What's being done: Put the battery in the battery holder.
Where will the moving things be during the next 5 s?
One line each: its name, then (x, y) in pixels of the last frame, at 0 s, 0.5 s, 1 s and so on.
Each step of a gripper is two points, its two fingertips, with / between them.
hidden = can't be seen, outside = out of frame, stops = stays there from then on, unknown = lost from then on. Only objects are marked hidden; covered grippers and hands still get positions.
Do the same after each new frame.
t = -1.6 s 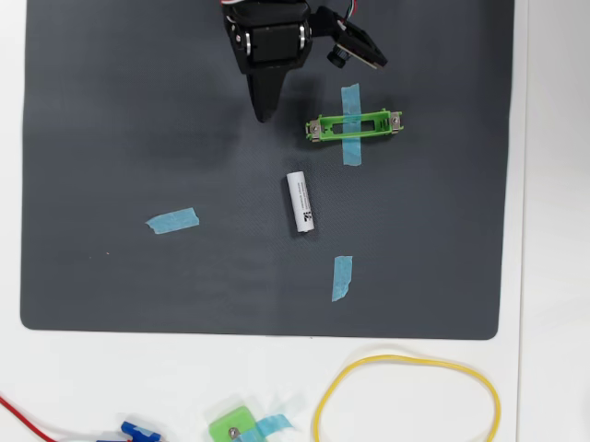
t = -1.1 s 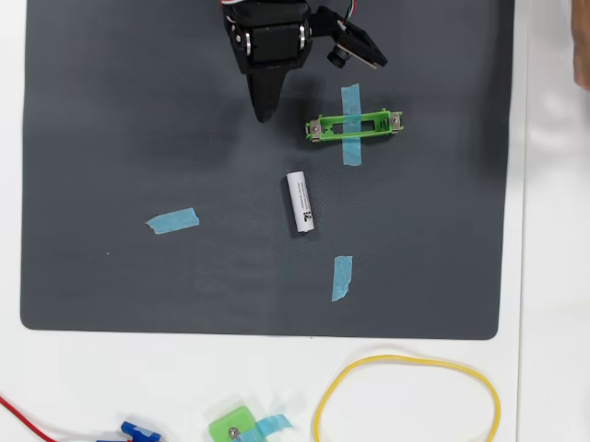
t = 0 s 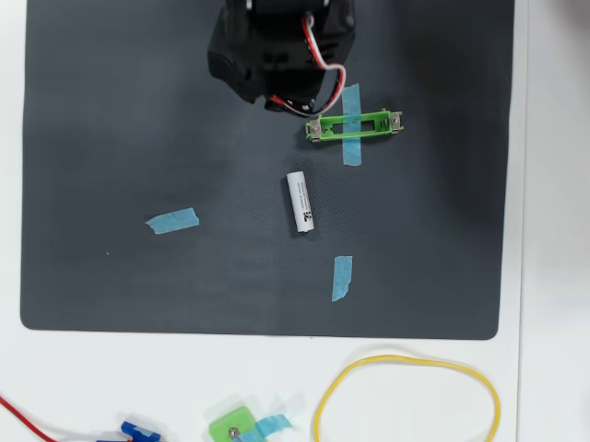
gripper: (267, 79)/(269, 80) (295, 72)/(319, 74) (309, 150)/(333, 150) (299, 150)/(321, 146) (298, 183)/(319, 178) (287, 179)/(309, 173) (295, 186)/(316, 181) (294, 182)/(314, 177) (292, 190)/(299, 189) (288, 198)/(294, 201) (275, 178)/(278, 184)

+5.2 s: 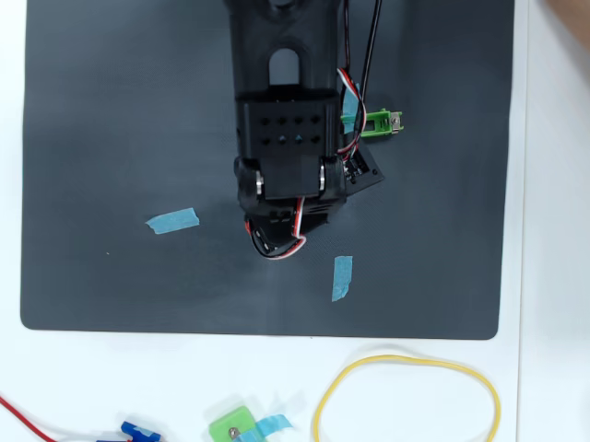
white cylindrical battery: hidden hidden (334, 118) (343, 113) (359, 104) (365, 102) (371, 113) (367, 118) (361, 121) (356, 123) hidden
gripper: (275, 178)/(278, 184) (277, 137)/(278, 145) (301, 109)/(301, 116) (321, 99)/(322, 106) (337, 89)/(338, 97) (347, 91)/(348, 98) (344, 93)/(346, 100) (349, 107)/(350, 114) (337, 103)/(338, 110) (337, 103)/(337, 110) (336, 103)/(338, 130)

